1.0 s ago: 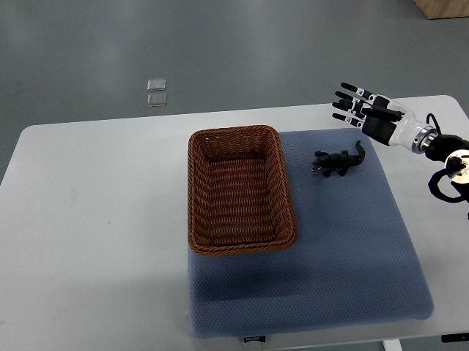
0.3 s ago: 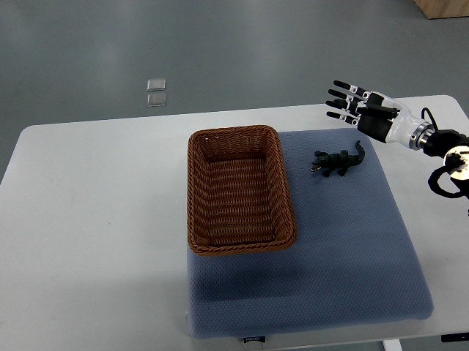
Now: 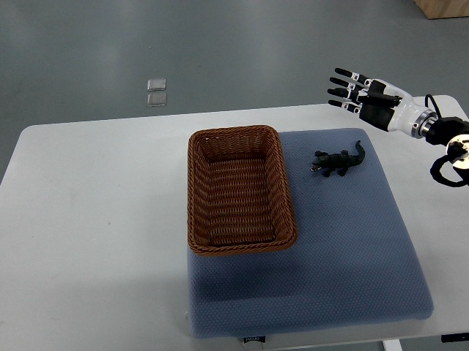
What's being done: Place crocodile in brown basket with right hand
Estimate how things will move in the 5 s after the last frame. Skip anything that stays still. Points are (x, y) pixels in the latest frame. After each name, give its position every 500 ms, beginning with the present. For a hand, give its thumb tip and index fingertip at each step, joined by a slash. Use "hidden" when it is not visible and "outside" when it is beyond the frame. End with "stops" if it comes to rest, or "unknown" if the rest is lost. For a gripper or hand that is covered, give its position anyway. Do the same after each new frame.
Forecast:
white and black robot hand: (349, 96)/(336, 70) (350, 97)/(337, 71) (327, 134)/(312, 94) (336, 161)/(308, 119) (341, 173)/(310, 134) (342, 172)/(311, 137) (343, 172)/(315, 140) (350, 169)/(319, 138) (349, 171)/(320, 144) (347, 171)/(322, 148) (346, 170)/(323, 149)

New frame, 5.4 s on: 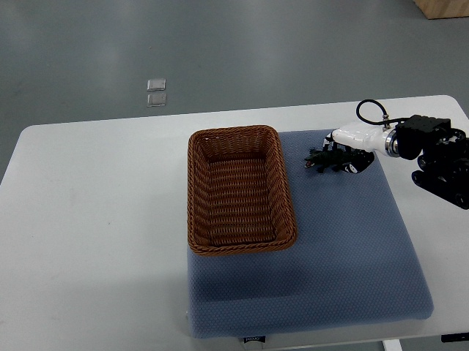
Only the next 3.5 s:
dark toy crocodile: (332, 158) (332, 153) (322, 140) (297, 127) (263, 158) (230, 189) (236, 197) (236, 197)
white and black robot hand: (345, 169)/(325, 151) (345, 165)/(325, 145) (335, 154)/(317, 131) (311, 141)/(289, 117) (284, 163)/(254, 140) (256, 184)/(219, 162) (256, 155)/(220, 99) (297, 110)/(299, 75)

